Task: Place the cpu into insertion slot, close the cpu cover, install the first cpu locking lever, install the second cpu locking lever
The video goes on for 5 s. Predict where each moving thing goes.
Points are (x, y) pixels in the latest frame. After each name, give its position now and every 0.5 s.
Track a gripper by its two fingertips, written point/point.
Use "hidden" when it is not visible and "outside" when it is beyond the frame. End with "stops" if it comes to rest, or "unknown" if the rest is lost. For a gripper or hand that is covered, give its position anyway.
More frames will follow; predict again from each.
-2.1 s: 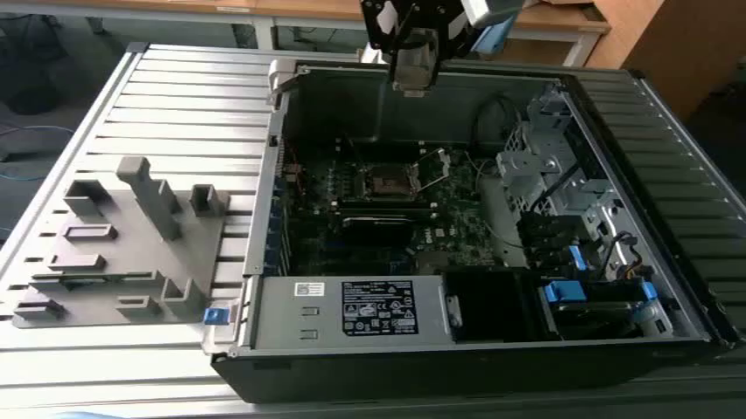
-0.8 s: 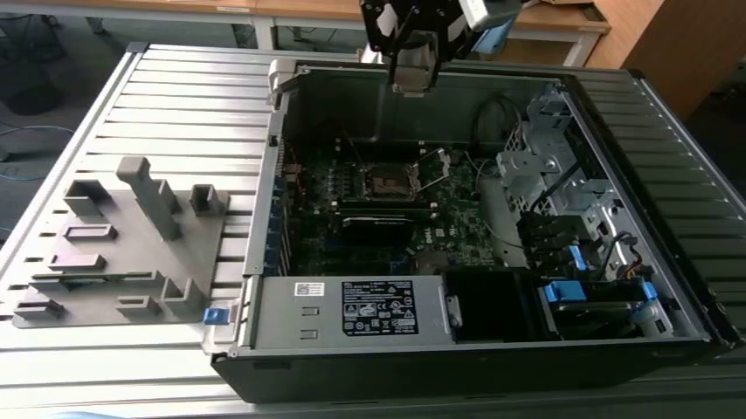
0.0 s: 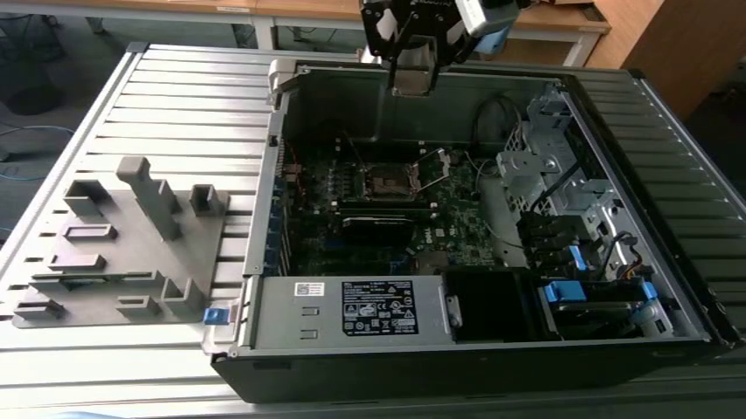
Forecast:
square silver CPU: (411, 84) (411, 85) (411, 87) (411, 89) (410, 93) (410, 94) (410, 94) (410, 95) (410, 97) stops
gripper: (425, 91)/(393, 89) (425, 92)/(394, 91) (425, 93)/(393, 92) (425, 96)/(393, 95) (424, 99)/(393, 98) (424, 100)/(393, 99) stops

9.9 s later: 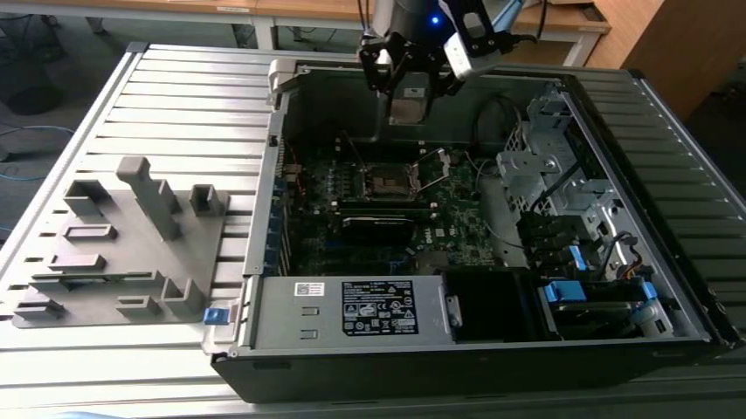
square silver CPU: (407, 112) (407, 113) (406, 116) (404, 121) (404, 126) (403, 132) (401, 136) stops
gripper: (421, 115)/(391, 114) (421, 116)/(391, 116) (421, 118)/(391, 118) (419, 123)/(390, 122) (418, 127)/(389, 127) (417, 132)/(388, 131) (416, 136)/(387, 135) stops

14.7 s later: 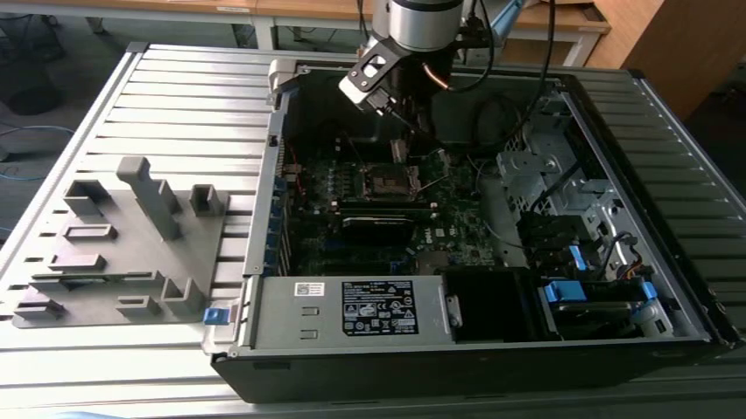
square silver CPU: (402, 150) (401, 151) (399, 153) (396, 155) (393, 157) (392, 158) (391, 160) (390, 164) stops
gripper: (414, 162)/(410, 141) (413, 162)/(409, 141) (411, 163)/(407, 142) (407, 165)/(404, 143) (404, 168)/(401, 147) (404, 168)/(400, 147) (402, 170)/(399, 149) (401, 174)/(397, 153) stops

